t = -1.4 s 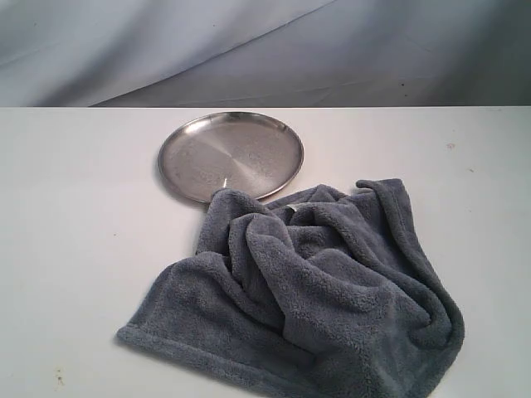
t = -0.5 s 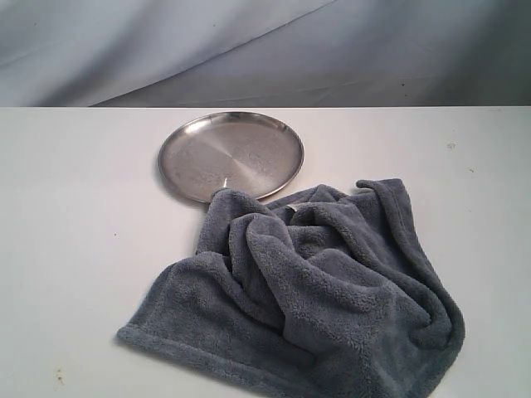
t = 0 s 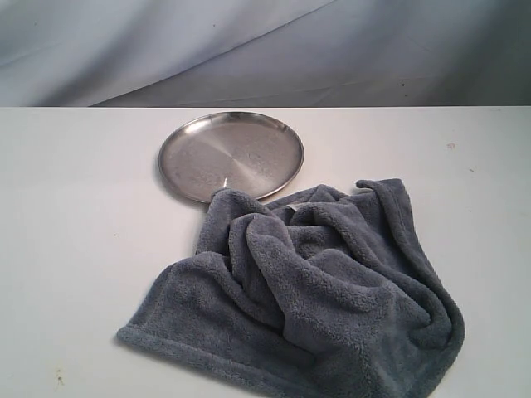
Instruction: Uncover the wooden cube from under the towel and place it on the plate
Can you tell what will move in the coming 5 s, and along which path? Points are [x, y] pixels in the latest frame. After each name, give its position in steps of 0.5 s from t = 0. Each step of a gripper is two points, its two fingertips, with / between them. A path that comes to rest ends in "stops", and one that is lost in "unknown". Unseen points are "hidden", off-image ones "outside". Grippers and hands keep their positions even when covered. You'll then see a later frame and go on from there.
robot's right gripper: outside outside [523, 211]/[523, 211] [415, 188]/[415, 188] [334, 202]/[334, 202] [326, 169]/[326, 169] [280, 148]/[280, 148] [185, 183]/[185, 183] [175, 234]/[175, 234] [240, 280]/[240, 280] [339, 307]/[339, 307]

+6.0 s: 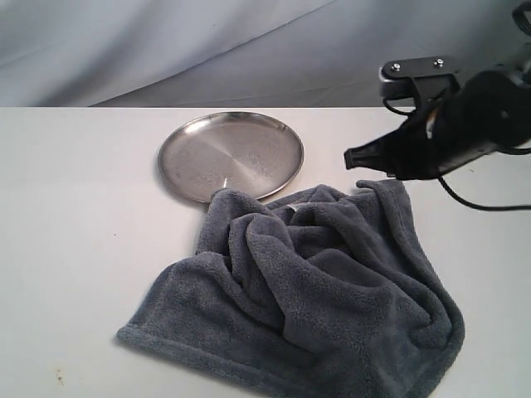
robot's right gripper: [390, 170]/[390, 170] [293, 157]/[293, 157] [215, 212]/[215, 212] [209, 287]/[209, 287] [268, 297]/[268, 297] [365, 268]/[365, 268] [414, 232]/[414, 232] [355, 207]/[355, 207] [348, 205]/[348, 205] [396, 224]/[396, 224] [359, 225]/[402, 219]

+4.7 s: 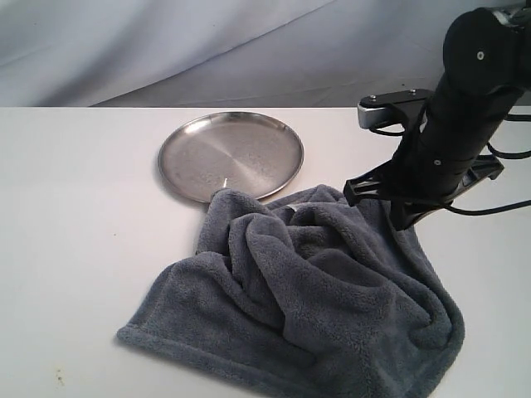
grey towel: [307, 292] [307, 292] [307, 294] [307, 293] [309, 284] [310, 265] [289, 245] [275, 216] [269, 186] [286, 170] [325, 172]
robot's right gripper: [396, 224]/[396, 224] [345, 224]/[401, 217] [335, 270]/[384, 263] [355, 268]/[361, 267] [363, 213]/[369, 213] [360, 169]/[367, 169] [324, 137]/[331, 139] [270, 71]/[277, 74] outside outside outside

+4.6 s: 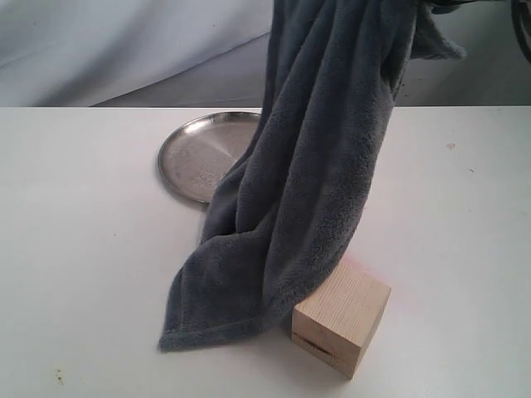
grey towel: [297, 167] [332, 173] [368, 179] [366, 196] [346, 216] [343, 227] [346, 230] [348, 231] [348, 227] stops
robot's right gripper: outside outside [488, 7]/[495, 8] [398, 79]/[404, 79] [347, 156]/[352, 156] [336, 207]/[341, 207] [321, 213]/[353, 214] [305, 215]/[362, 219] [298, 134]/[359, 141] [326, 174]/[394, 175] [327, 156]/[399, 142]

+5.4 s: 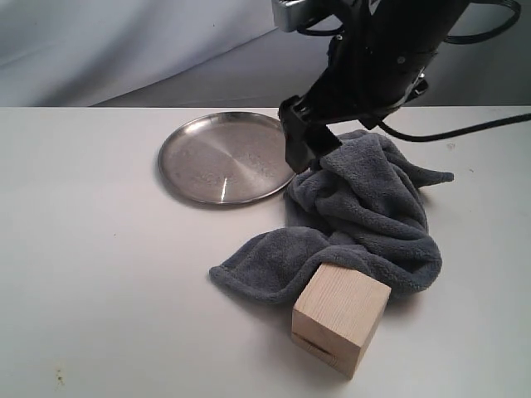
wooden cube: [341, 318] [341, 318] [341, 318] [341, 318] [341, 319] [340, 320] [339, 320] [339, 304] [326, 254] [313, 203] [266, 166]
robot's right gripper: [294, 164]/[359, 125] [345, 292]/[396, 238] [319, 325]/[363, 257] [315, 335]/[358, 270] [323, 347]/[363, 283] [322, 356]/[359, 299] [322, 354]/[358, 300] [324, 338]/[364, 284] [332, 299]/[380, 246] [280, 217]/[350, 196] [217, 172]/[281, 157]

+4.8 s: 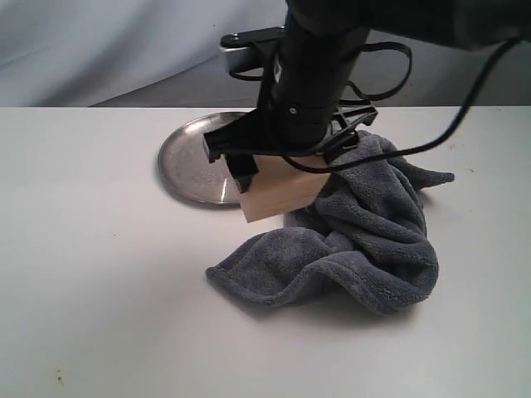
wooden cube: [281, 175] [244, 151] [242, 136] [245, 146] [245, 149] [239, 149] stops
robot's right gripper: [240, 185]/[306, 168] [198, 153]/[258, 149] [215, 128]/[266, 138] [218, 143]/[266, 152] [218, 142]/[265, 150] [212, 136]/[267, 145] [209, 133]/[266, 144] [256, 142]/[276, 141] [258, 146]/[258, 146] [312, 190]/[312, 190] [346, 215]/[346, 215]

